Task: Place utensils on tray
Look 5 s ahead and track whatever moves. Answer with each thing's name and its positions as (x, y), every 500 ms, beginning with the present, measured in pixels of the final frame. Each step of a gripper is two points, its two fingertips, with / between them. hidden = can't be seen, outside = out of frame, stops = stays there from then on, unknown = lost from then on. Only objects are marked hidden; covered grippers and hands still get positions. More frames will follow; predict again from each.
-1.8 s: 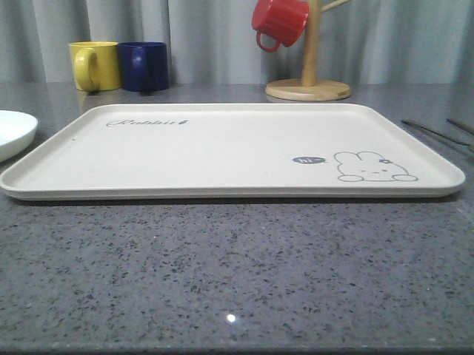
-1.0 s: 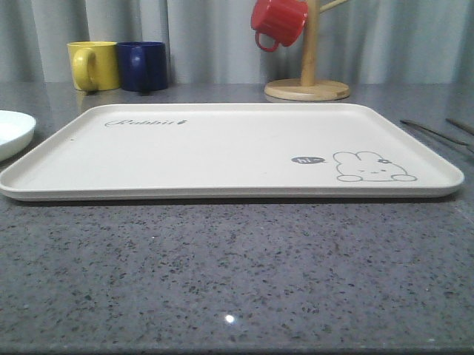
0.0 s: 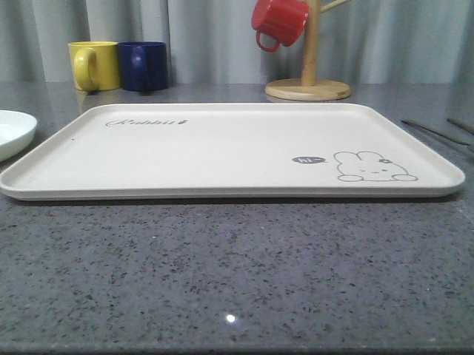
white plate: (15, 135) (15, 135) (15, 135) (15, 135) (15, 135) (14, 130) (25, 96) (72, 58) (119, 100) (152, 132) (159, 138)
left gripper: outside outside outside outside outside outside outside (20, 54)/(28, 50) (48, 82)/(58, 77) (83, 117)/(94, 112) (72, 85)/(102, 79)

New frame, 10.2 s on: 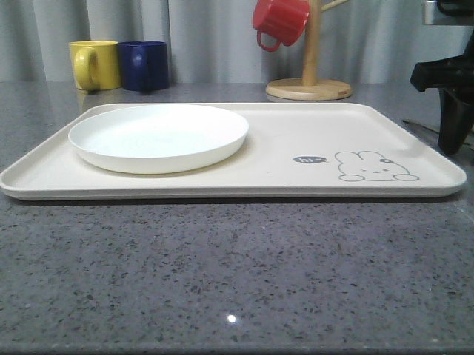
metal fork: (444, 136) (446, 130) (427, 103) (348, 100) (306, 144) stops
right gripper: (447, 154)/(473, 154) (457, 148)/(467, 149) (432, 116)/(440, 117) (338, 105)/(348, 105) (296, 148)/(309, 147) (286, 149)/(316, 147) (312, 130)/(354, 131) (440, 80)/(454, 80) outside outside outside

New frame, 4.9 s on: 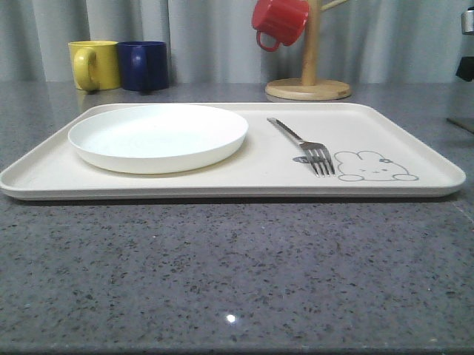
metal chopsticks: (462, 126) (464, 96) (412, 114) (360, 132) (345, 142) (341, 147) stops
right gripper: outside outside outside (337, 133)/(349, 134) (331, 139)/(354, 140) (344, 123)/(379, 123) (372, 90)/(411, 90) outside outside outside outside

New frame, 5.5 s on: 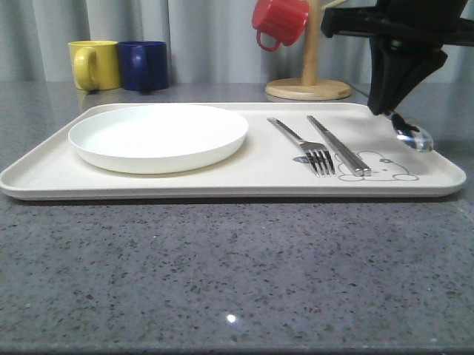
metal spoon: (396, 121) (391, 137) (387, 149) stops
right gripper: (375, 113)/(386, 113) (367, 126)/(391, 126) (361, 137)/(395, 136) outside outside outside outside outside outside outside outside

